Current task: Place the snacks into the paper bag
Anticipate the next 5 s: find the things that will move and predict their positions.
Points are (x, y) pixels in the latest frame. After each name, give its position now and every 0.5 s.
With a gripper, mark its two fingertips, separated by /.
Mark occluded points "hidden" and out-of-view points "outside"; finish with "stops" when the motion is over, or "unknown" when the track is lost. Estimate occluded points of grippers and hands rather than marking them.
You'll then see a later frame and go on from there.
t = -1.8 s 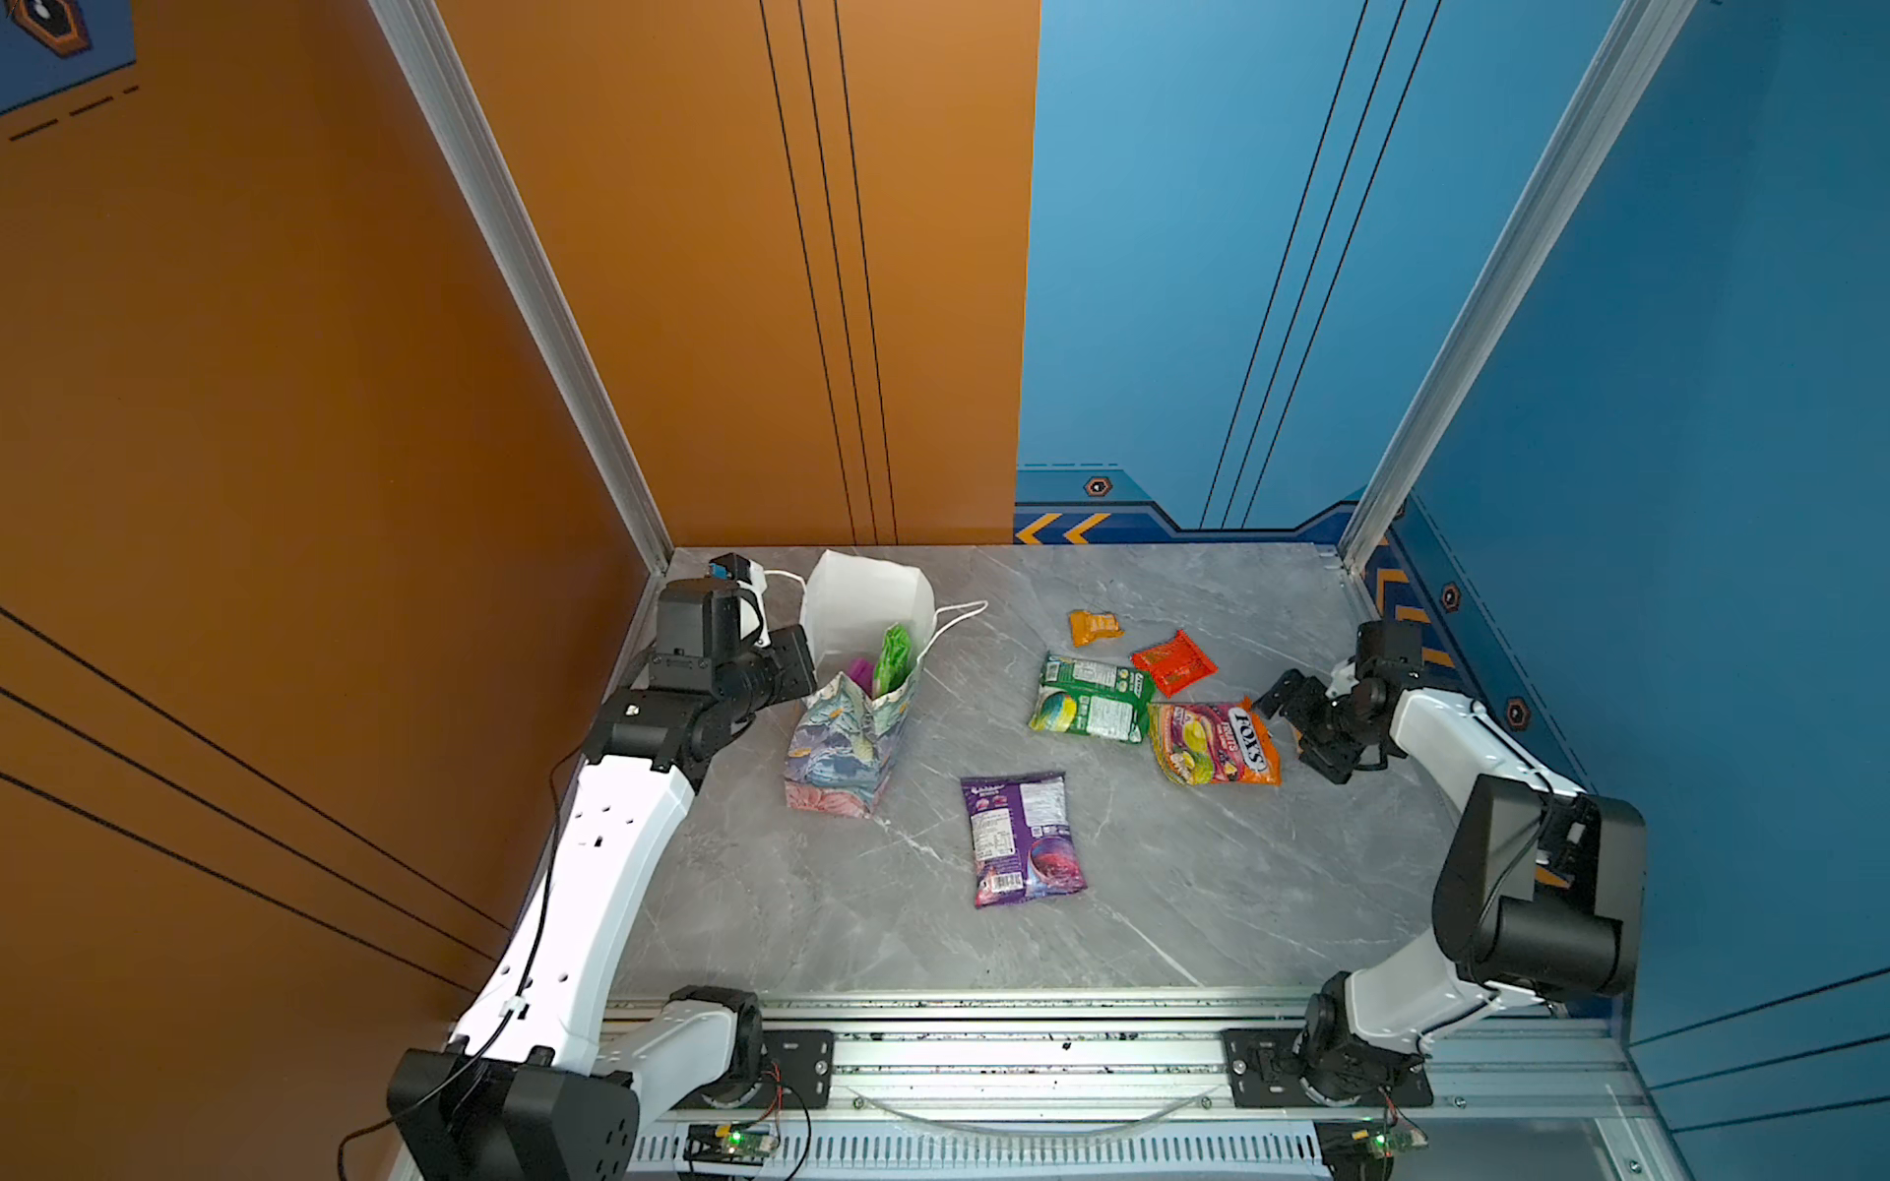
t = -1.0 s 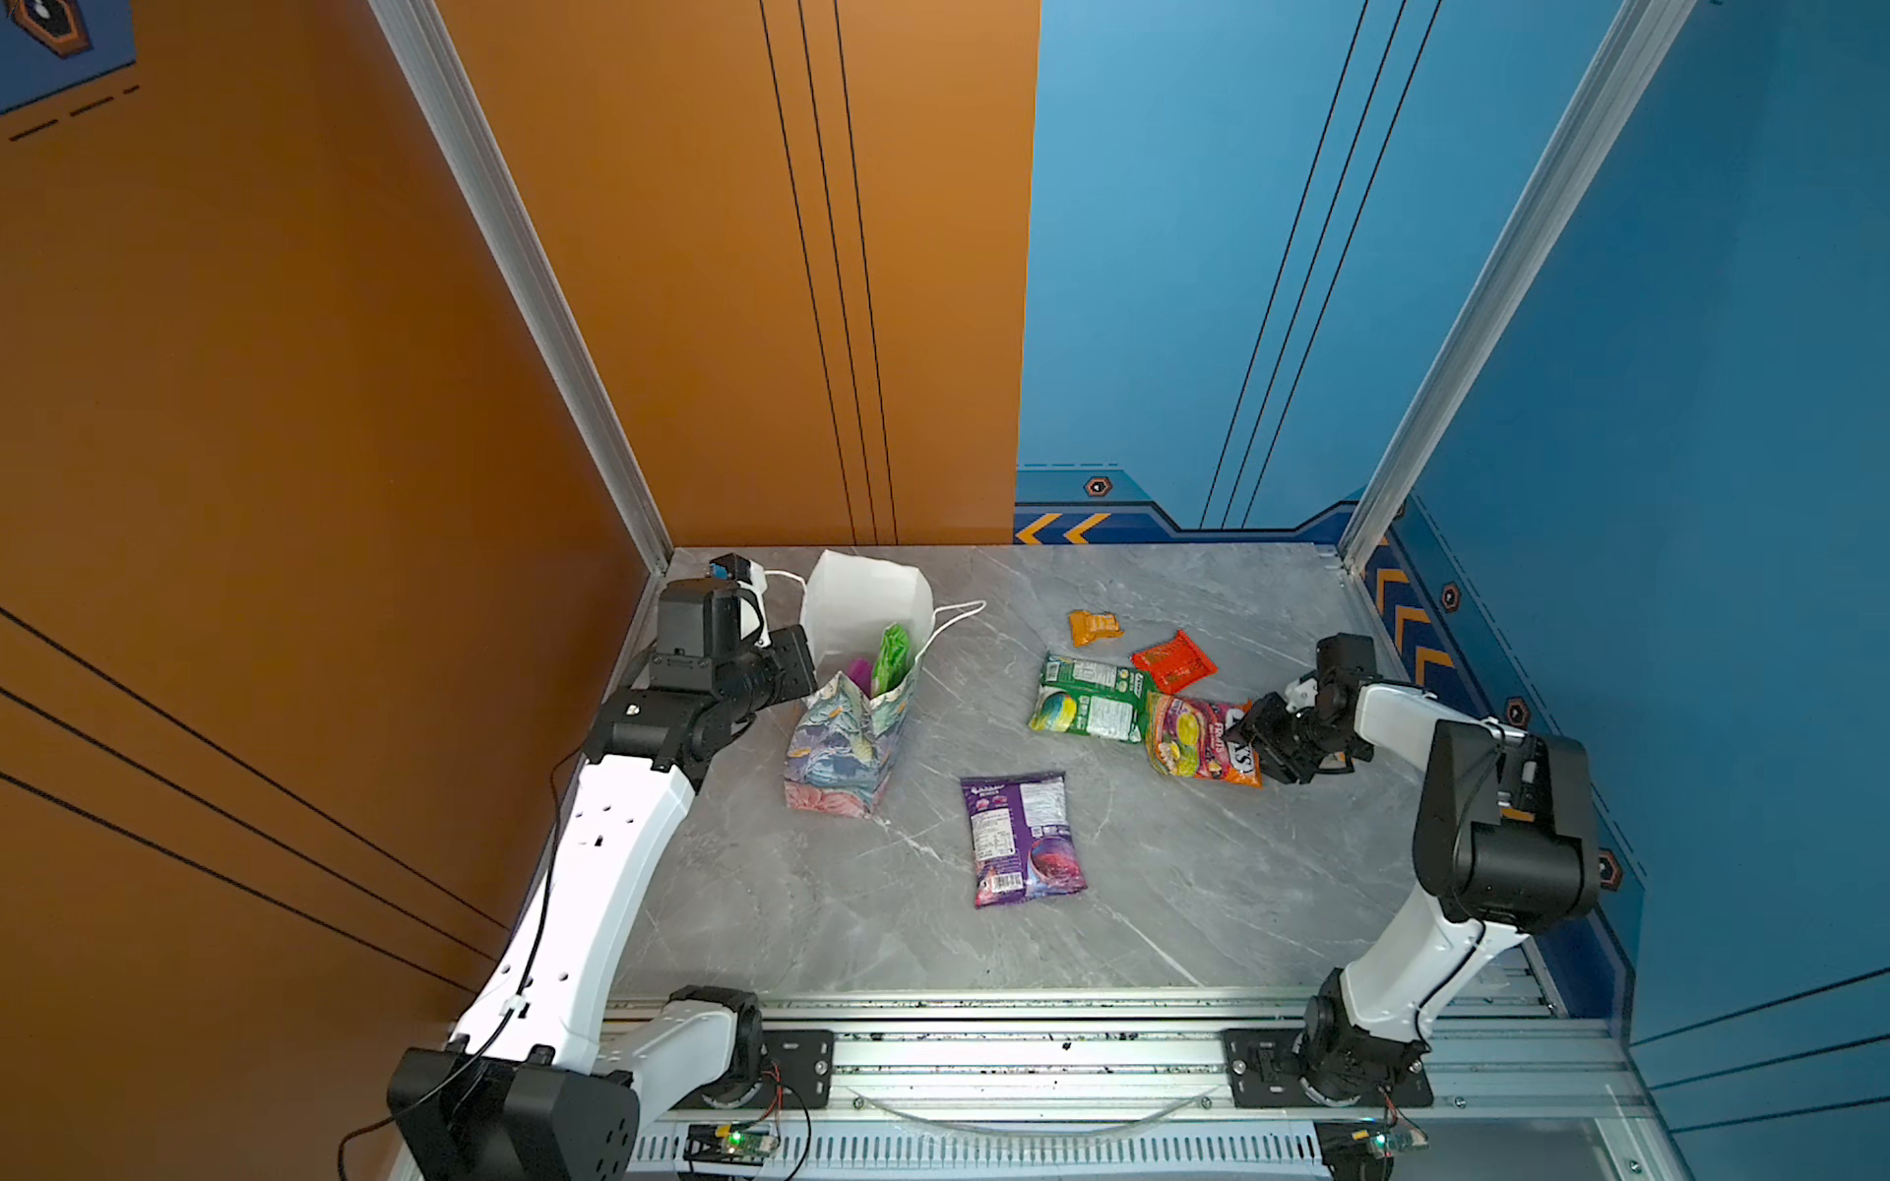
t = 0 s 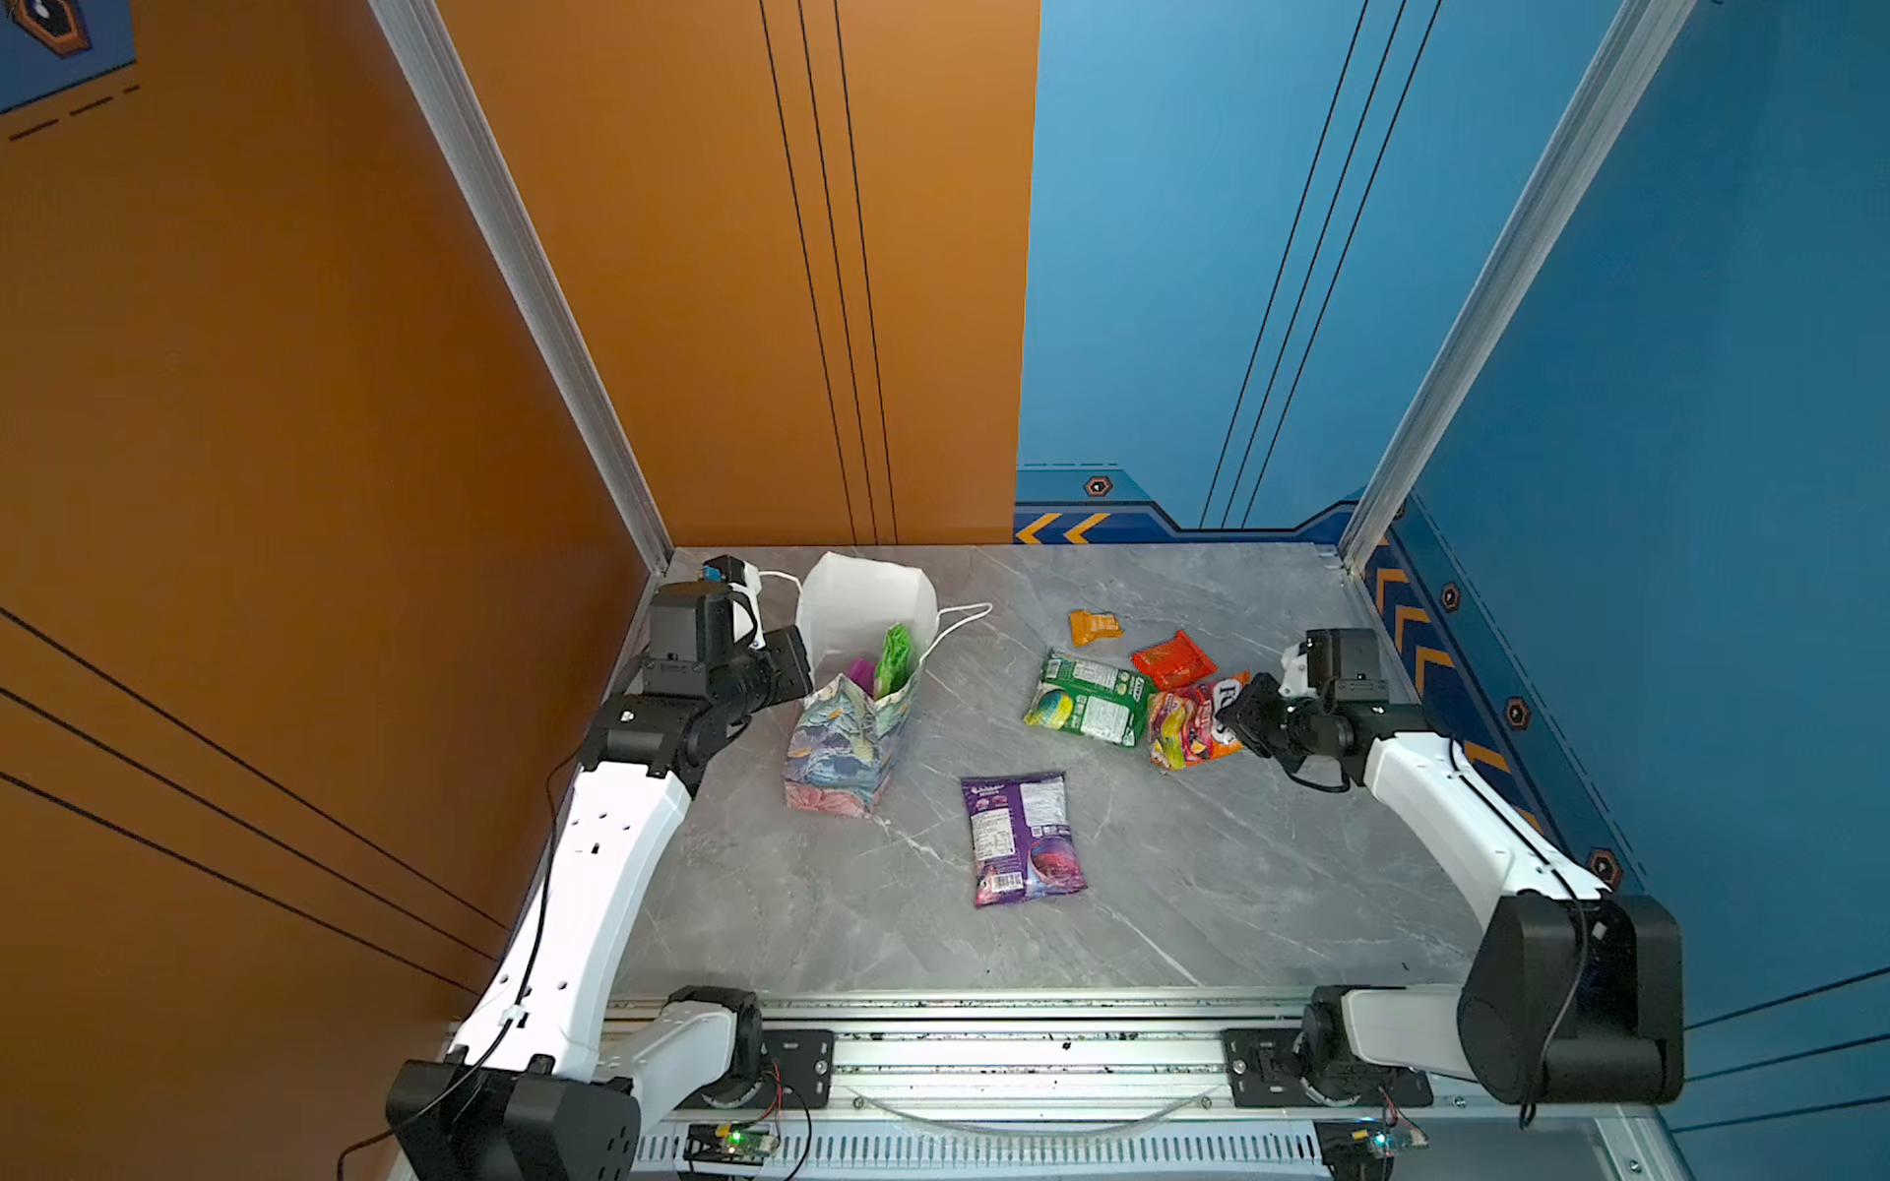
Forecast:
orange and yellow candy bag: (1199, 720) (1182, 671) (1121, 589) (1008, 558) (934, 608) (905, 642) (882, 665) (872, 682) (862, 699) hidden hidden
robot's left gripper: (809, 645)/(809, 645) (815, 648)/(815, 648) (823, 650)/(824, 650) (838, 653)/(838, 653) (843, 654)/(843, 654) stops
robot's right gripper: (1219, 716)/(1223, 719) (1205, 678)/(1209, 681) (1163, 559)/(1167, 562) (1007, 560)/(1012, 561) (944, 603)/(949, 604) (919, 630)/(924, 632) (880, 653)/(885, 655) (862, 669)/(867, 671) (843, 681)/(848, 683) stops

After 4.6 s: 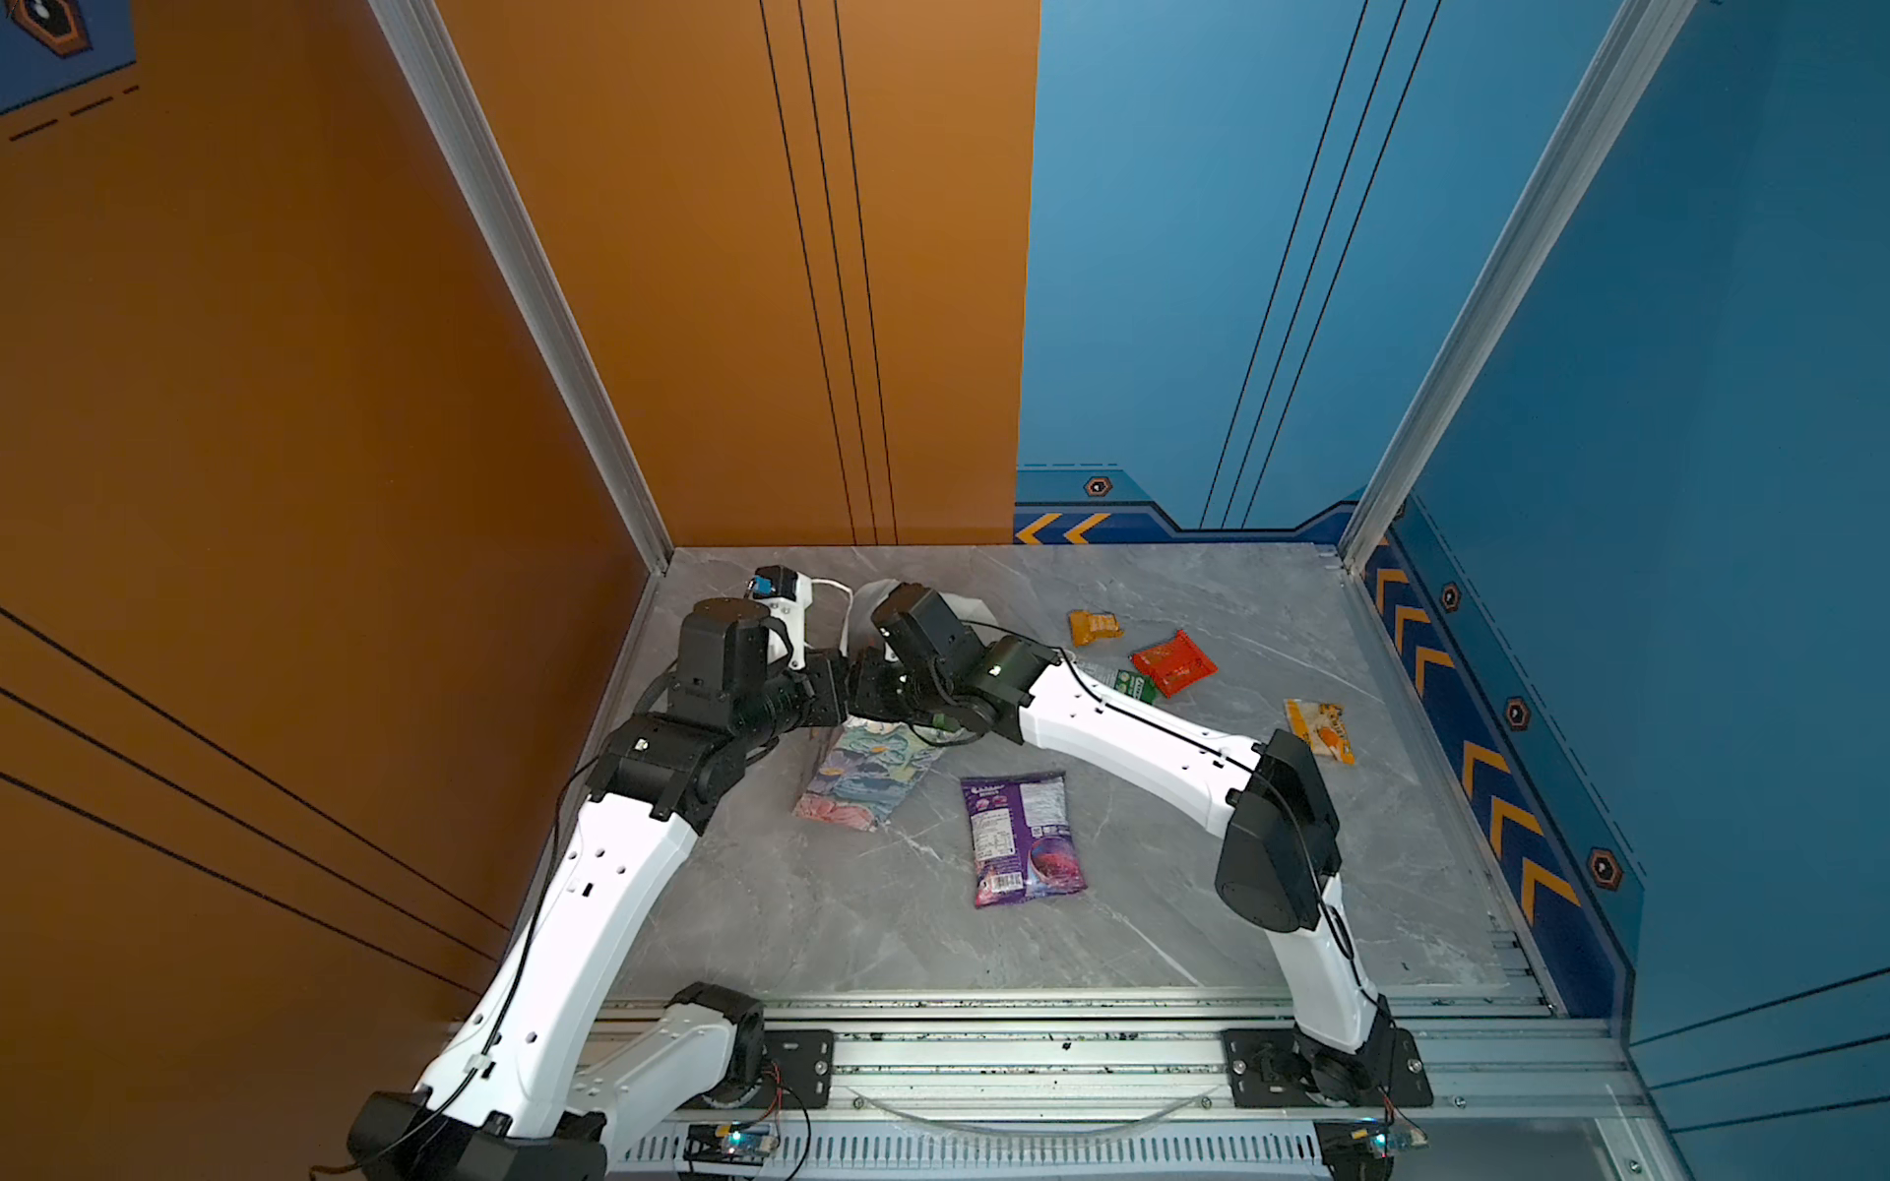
robot's left gripper: (855, 661)/(855, 661) (852, 659)/(852, 659) (842, 658)/(842, 658) (834, 655)/(834, 655) (827, 655)/(828, 655) stops
robot's right gripper: (838, 692)/(849, 696) (836, 680)/(864, 687) (860, 626)/(901, 633) (993, 651)/(1049, 642) (1026, 751)/(1089, 723) (999, 799)/(1058, 760) (996, 801)/(1053, 760) (1019, 791)/(1083, 753) (1013, 823)/(1072, 782) (984, 806)/(1041, 765) (1050, 797)/(1115, 775)

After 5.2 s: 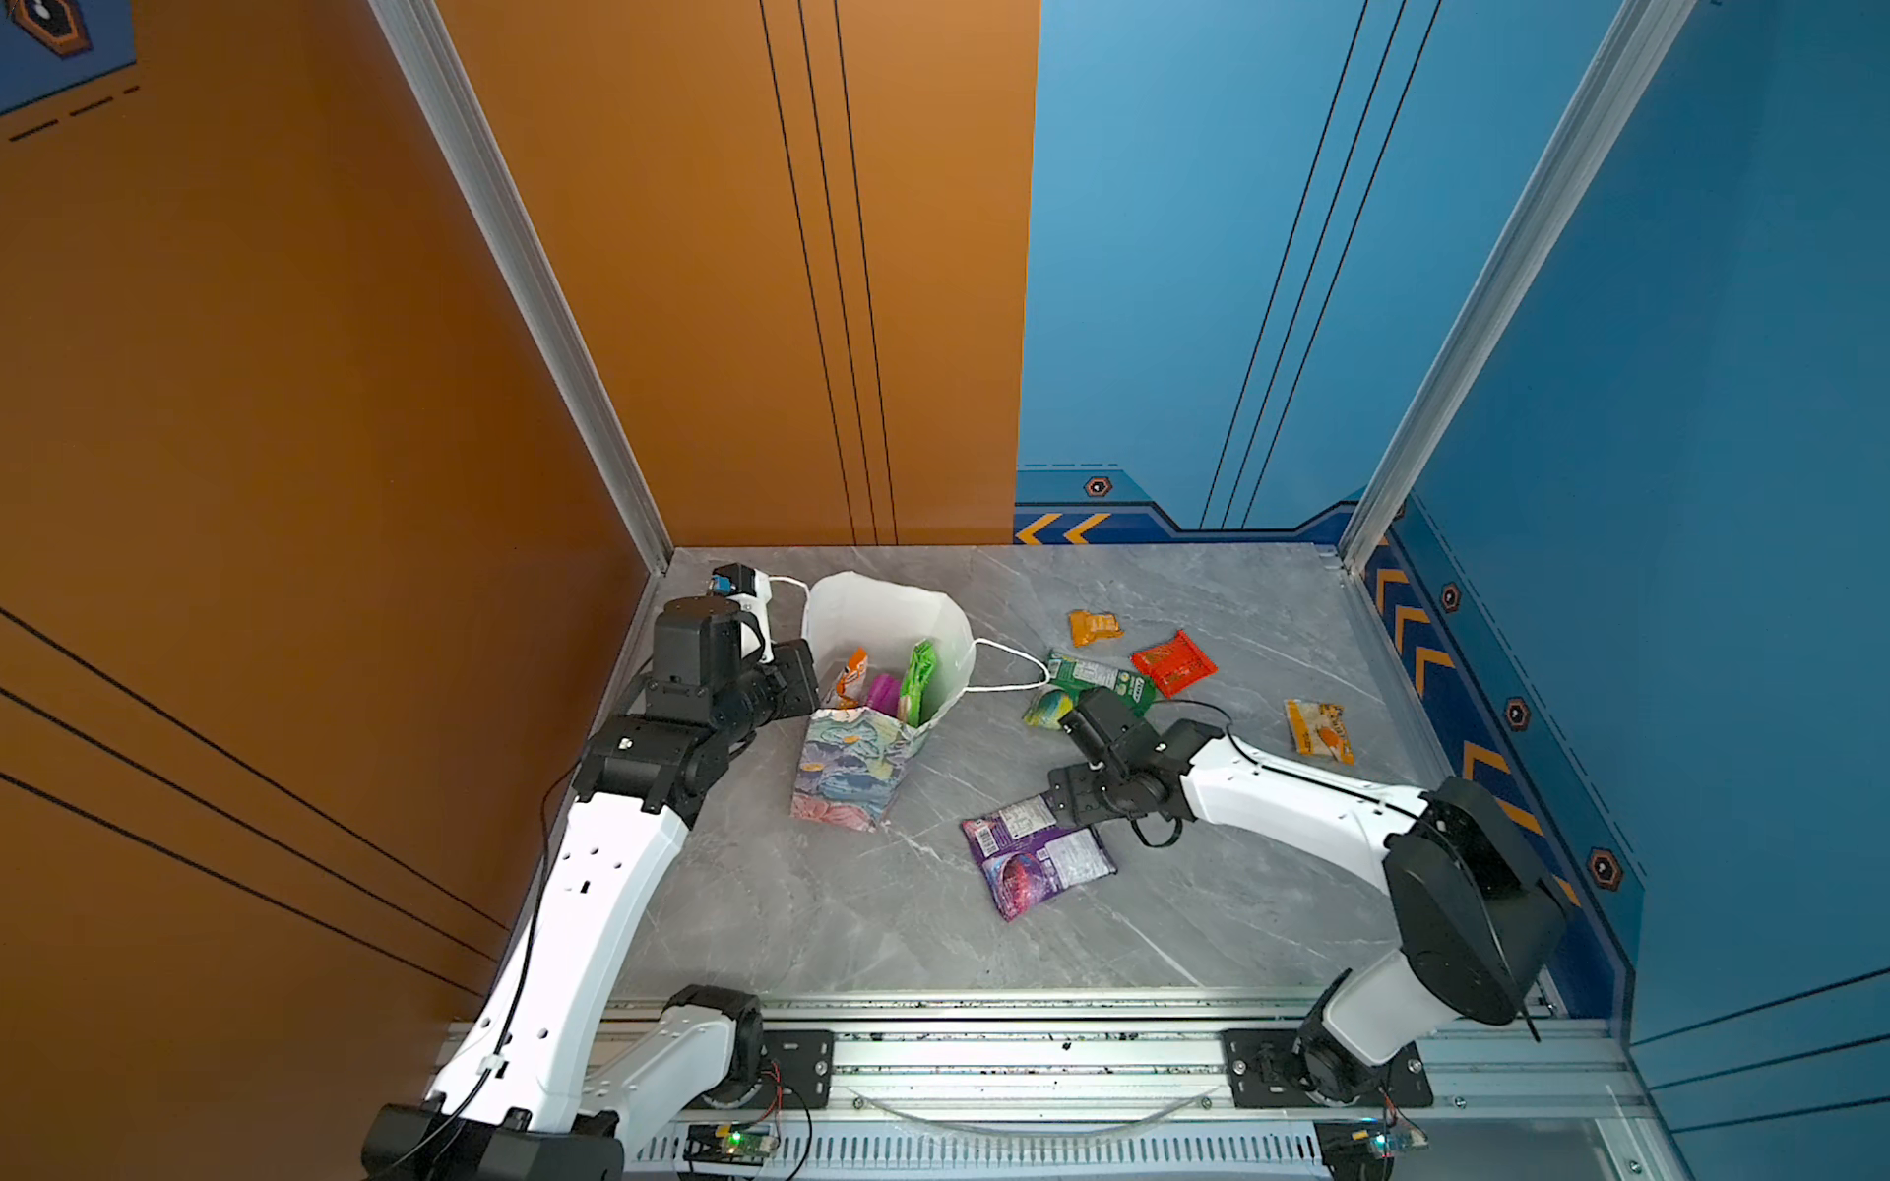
colorful paper bag: (880, 697) (880, 697) (880, 697) (885, 695) (898, 692) (960, 695) (986, 700) (972, 702) (936, 712) stops
orange and yellow candy bag: (850, 700) (850, 700) (850, 700) (854, 698) (863, 695) (922, 694) (951, 699) (936, 705) (898, 712) (895, 712) hidden
purple candy bag: (1036, 853) (1037, 852) (1039, 850) (1055, 837) (1101, 811) (1138, 786) (1163, 739) (1183, 667) (1146, 605) (1034, 596) (964, 641)
robot's left gripper: (816, 652)/(816, 652) (816, 653)/(816, 653) (816, 653)/(816, 653) (816, 653)/(816, 653) (841, 642)/(841, 642) (912, 633)/(912, 633) (928, 653)/(928, 653) (906, 658)/(906, 658) (864, 657)/(864, 657) (866, 656)/(866, 656) (881, 658)/(881, 658)
robot's right gripper: (1060, 801)/(1128, 788) (1059, 810)/(1108, 812) (1060, 823)/(1087, 825) (1086, 815)/(1087, 815) (1130, 773)/(1131, 774) (1157, 753)/(1158, 753) (1176, 721)/(1177, 722) (1208, 647)/(1209, 647) (1170, 577)/(1171, 577) (1061, 571)/(1063, 572) (976, 608)/(977, 608)

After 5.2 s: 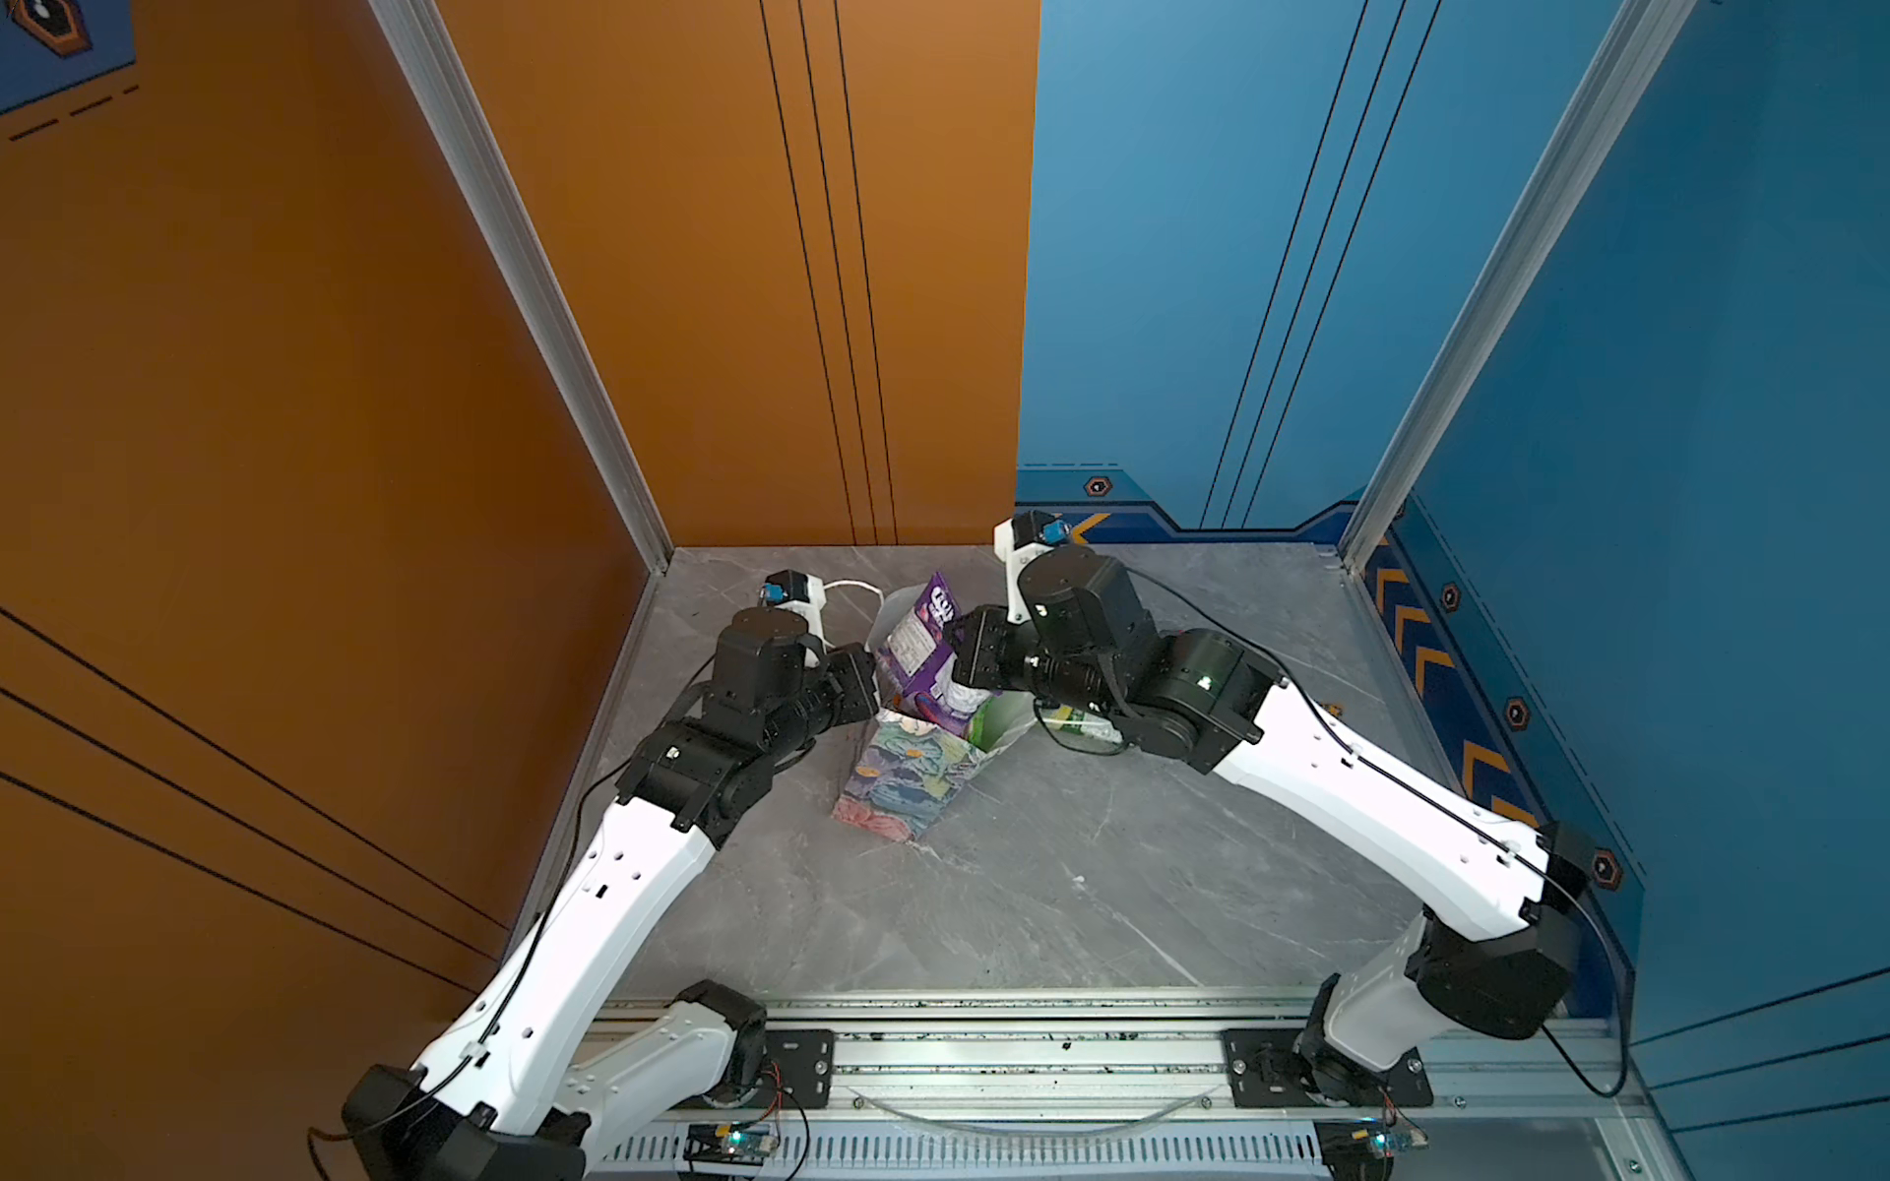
purple candy bag: (936, 658) (922, 684) (917, 701) (913, 708) (910, 712) stops
robot's right gripper: (946, 630)/(947, 630) (910, 672)/(912, 672) (908, 678)/(909, 678) (907, 683)/(908, 683) (897, 690)/(899, 690) (894, 695)/(895, 695) (877, 697)/(903, 696) (926, 641)/(972, 640) (1111, 636)/(1158, 648) (1183, 699)/(1222, 730) (1149, 703)/(1186, 736)

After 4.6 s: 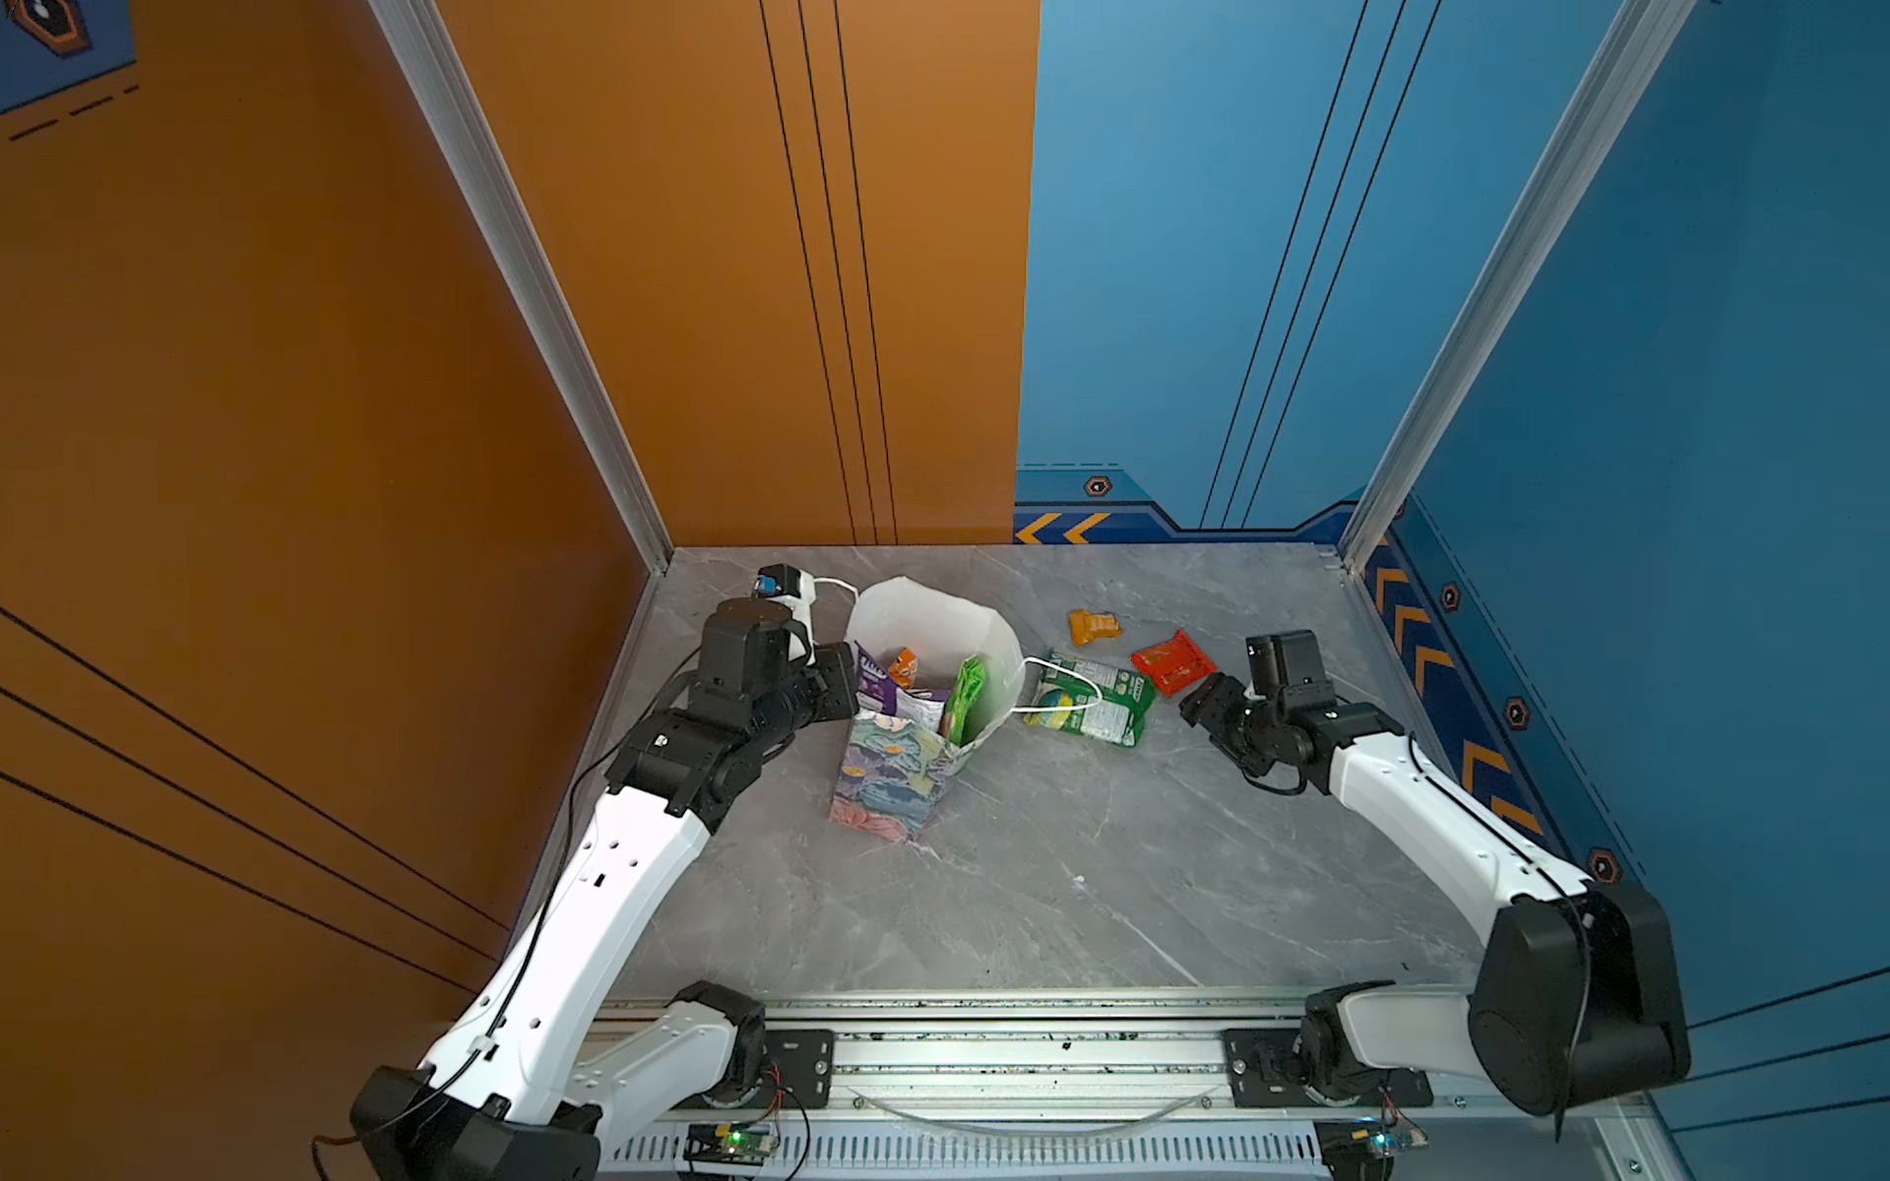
green candy bag: (1090, 703) (1084, 706) (1078, 710) (1069, 723) (1054, 751) (1044, 766) (1040, 761) (1041, 754) (1101, 741) (1136, 677) (1161, 600)
robot's right gripper: (1182, 704)/(1219, 737) (1136, 691)/(1175, 723) (1114, 689)/(1155, 710) (1075, 719)/(1108, 729) (1089, 776)/(1134, 789) (1067, 787)/(1104, 815) (1058, 774)/(1082, 804) (1071, 777)/(1071, 778) (1110, 746)/(1111, 747) (1134, 671)/(1135, 671) (1150, 590)/(1152, 590)

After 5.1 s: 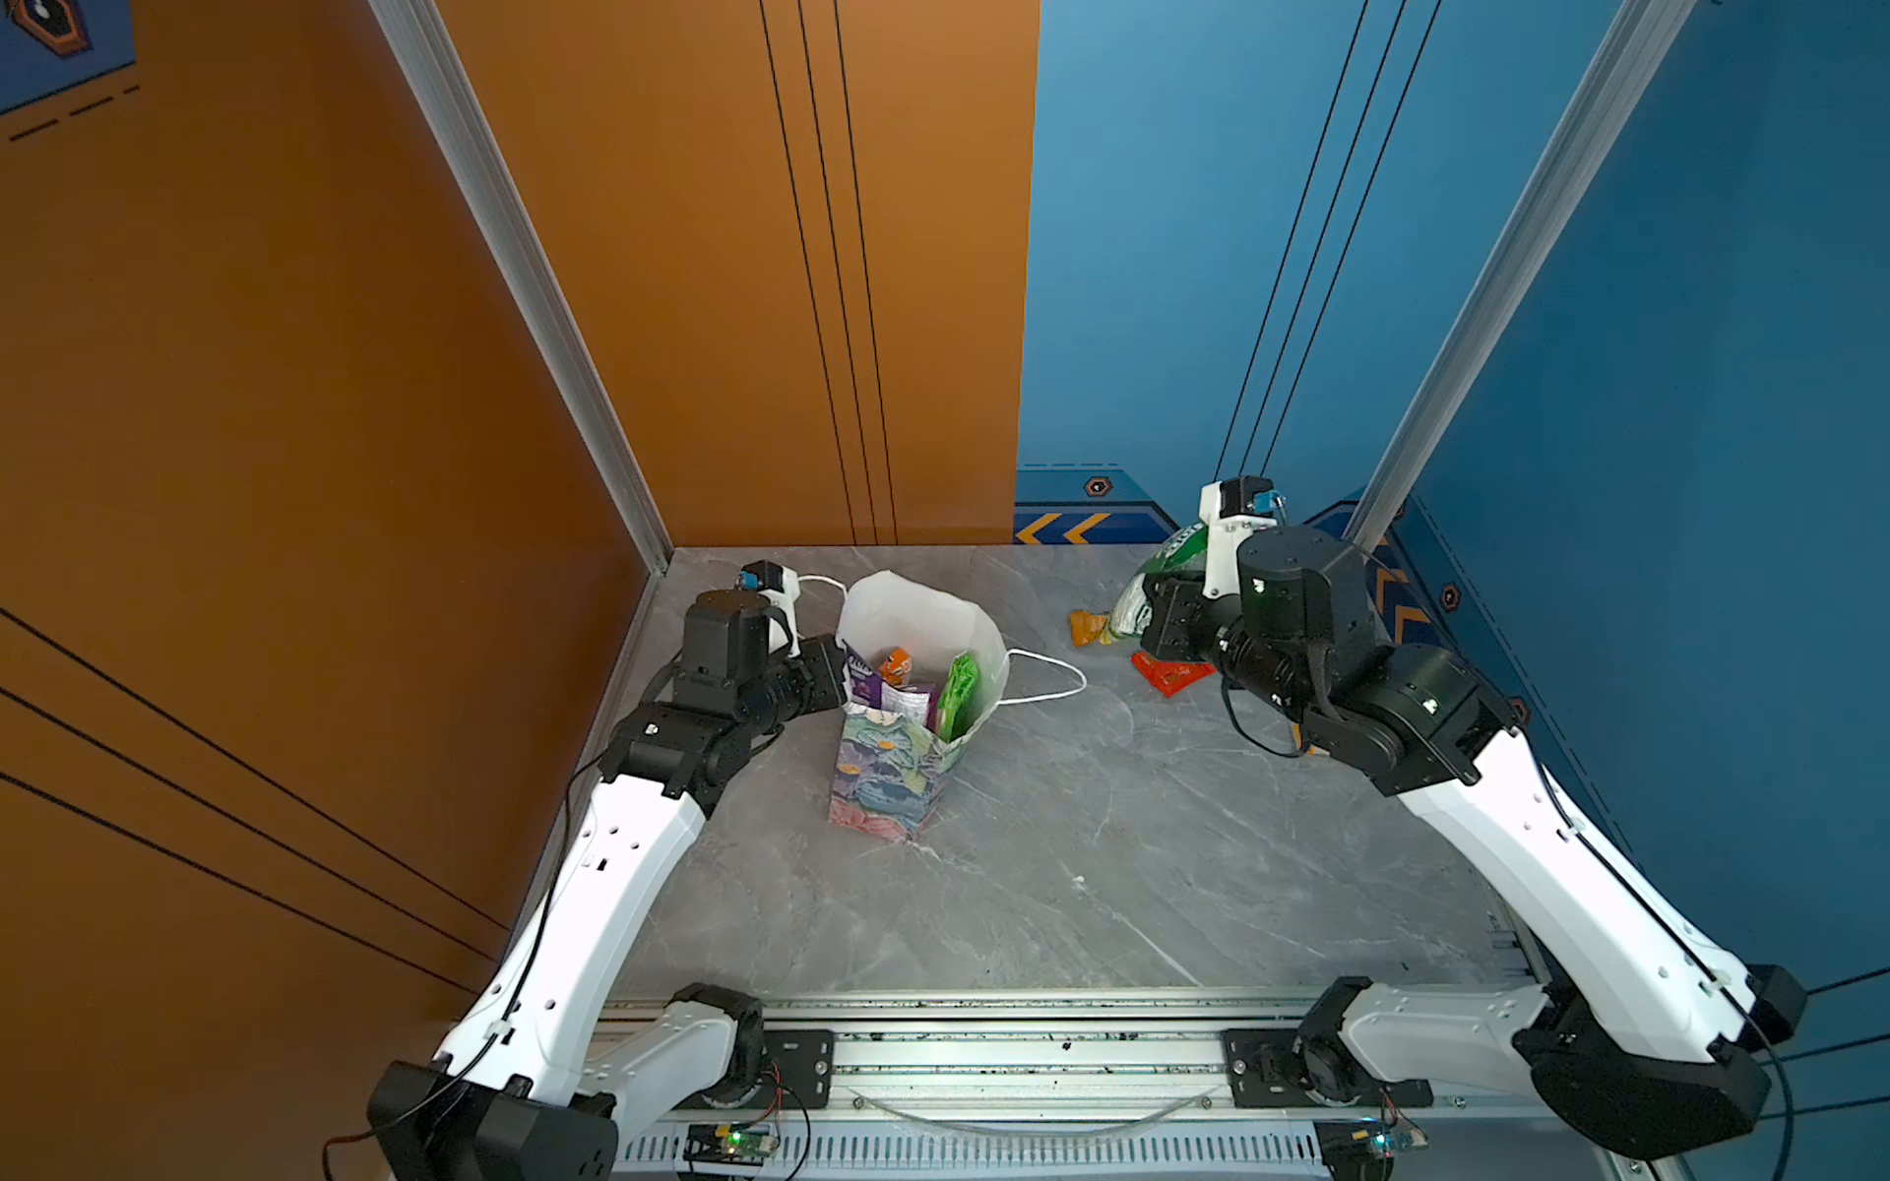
green candy bag: (1167, 585) (1057, 592) (977, 617) (936, 644) (916, 635) (911, 632) (905, 646) (897, 664) stops
robot's right gripper: (1145, 582)/(1147, 582) (1031, 582)/(1032, 581) (958, 622)/(960, 621) (921, 637)/(923, 636) (896, 632)/(898, 632) (900, 628)/(901, 627) (907, 637)/(909, 637) (918, 651)/(919, 651) (898, 660)/(899, 660) (896, 668)/(897, 668) (885, 672)/(905, 668)

